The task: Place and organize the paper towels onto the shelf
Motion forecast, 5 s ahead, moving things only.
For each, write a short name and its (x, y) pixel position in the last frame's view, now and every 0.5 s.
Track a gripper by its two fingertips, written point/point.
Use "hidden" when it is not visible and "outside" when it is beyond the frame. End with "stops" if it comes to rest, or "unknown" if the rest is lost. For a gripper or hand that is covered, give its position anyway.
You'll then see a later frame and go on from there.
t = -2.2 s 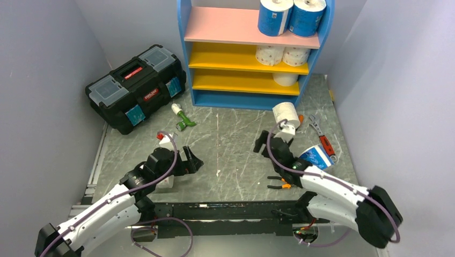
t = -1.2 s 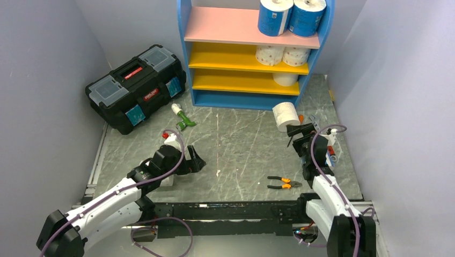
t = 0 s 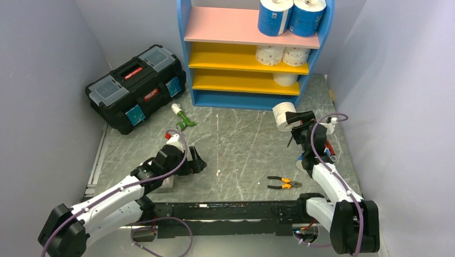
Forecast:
plain white paper roll: (286, 116) (286, 116) (286, 116) (286, 116) (286, 116) (285, 116) (285, 118) (266, 127) (237, 150) hidden hidden
robot's right gripper: (288, 113)/(294, 127) (286, 118)/(293, 133) (286, 115)/(291, 130) (286, 114)/(290, 126) (285, 114)/(289, 124) (286, 116)/(288, 122) (286, 117)/(289, 121) (268, 126)/(274, 128) (237, 153)/(243, 149) (225, 162)/(235, 153) (233, 146)/(250, 139)

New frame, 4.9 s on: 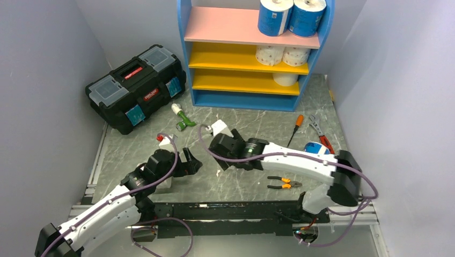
plain white paper roll: hidden hidden (228, 153) (228, 153) (228, 153) (228, 153) (228, 153) (228, 153) (230, 150) (232, 144) (241, 121)
robot's right gripper: (224, 158)/(238, 147) (252, 134)/(267, 138) (237, 139)/(250, 142) (234, 144)/(248, 145) (222, 151)/(234, 144) (218, 155)/(226, 147) (219, 157)/(226, 149) (221, 157)/(226, 151) (221, 157)/(225, 152) (223, 150)/(228, 145) (238, 115)/(243, 111)

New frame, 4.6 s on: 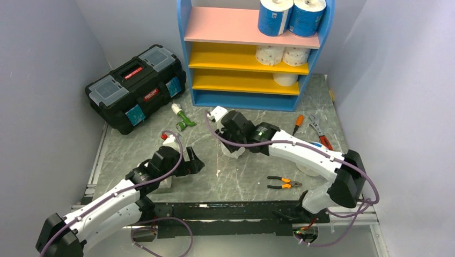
plain white paper roll: (232, 143) (245, 112) (252, 99) (257, 90) (259, 87) (259, 85) stops
robot's left gripper: (187, 166)/(203, 164) (189, 164)/(205, 162) (191, 159)/(208, 158) (198, 148)/(214, 146) (206, 131)/(221, 130) (212, 117)/(228, 119) (232, 101)/(247, 107) (241, 87)/(255, 95) (248, 89)/(261, 96) (251, 85)/(263, 91) (251, 84)/(264, 90)
robot's right gripper: (226, 144)/(231, 139) (240, 108)/(246, 104) (245, 94)/(251, 92) (249, 86)/(255, 84) (252, 82)/(257, 80) (251, 79)/(257, 77) (251, 79)/(257, 77) (251, 79)/(257, 77) (249, 78)/(255, 76) (250, 76)/(259, 74) (246, 77)/(259, 74)

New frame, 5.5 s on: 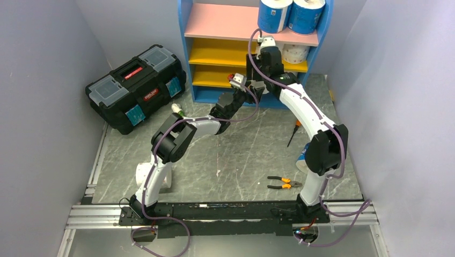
robot's left gripper: (251, 82)/(264, 88) (252, 80)/(265, 85) (254, 79)/(263, 82) (249, 75)/(262, 78) (247, 72)/(260, 75) (247, 71)/(261, 75) (226, 91)/(243, 94) (183, 116)/(205, 114) (138, 157)/(158, 147) (119, 167)/(137, 153) (114, 170)/(132, 156)
robot's right gripper: (248, 72)/(262, 70) (258, 64)/(273, 65) (275, 77)/(288, 81) (278, 96)/(289, 102) (289, 103)/(298, 110) (288, 107)/(298, 114) (287, 110)/(298, 116) (252, 126)/(263, 126) (197, 157)/(207, 157) (164, 165)/(171, 169) (159, 167)/(169, 172)

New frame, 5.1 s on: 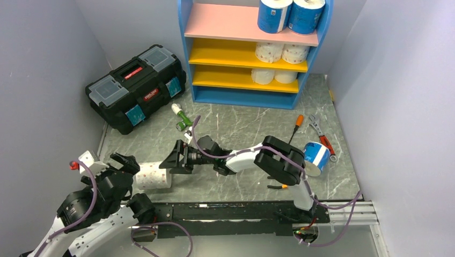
dotted white paper roll: (154, 175) (154, 175) (153, 175) (157, 173) (180, 163) (209, 157) (238, 151) (228, 152) (216, 153) (208, 153) (204, 152)
robot's left gripper: (114, 170)/(132, 156) (114, 170)/(132, 156) (114, 170)/(132, 156) (114, 170)/(133, 156) (119, 164)/(137, 151) (143, 158)/(162, 148) (155, 158)/(174, 150) (159, 159)/(178, 150) (160, 162)/(179, 154) stops
robot's right gripper: (159, 167)/(169, 172) (159, 171)/(169, 176) (158, 171)/(164, 174) (161, 172)/(164, 174) (189, 156)/(193, 156) (234, 147)/(240, 145) (241, 155)/(247, 152) (233, 154)/(239, 151) (215, 153)/(221, 149) (203, 165)/(210, 159) (199, 164)/(213, 152)

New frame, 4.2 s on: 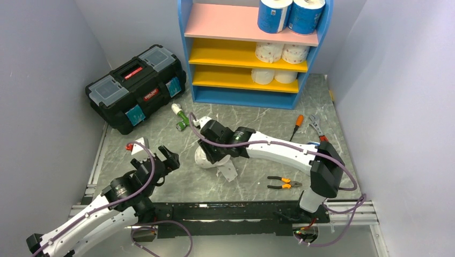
dotted white paper roll: (210, 154) (206, 153) (202, 152) stops
robot's left gripper: (159, 162)/(177, 154) (158, 164)/(176, 156) (158, 164)/(177, 156) (161, 150)/(180, 143) (169, 140)/(189, 133) (175, 142)/(194, 136) (176, 144)/(195, 138) (174, 142)/(192, 136) (171, 146)/(189, 139) (167, 149)/(184, 141) (164, 153)/(181, 145)
robot's right gripper: (209, 159)/(214, 155) (200, 168)/(212, 158) (202, 157)/(217, 145) (223, 172)/(226, 170) (217, 174)/(222, 172) (217, 156)/(224, 155) (211, 142)/(221, 140) (217, 136)/(231, 135) (213, 132)/(228, 132) (207, 146)/(223, 149) (202, 143)/(218, 146)

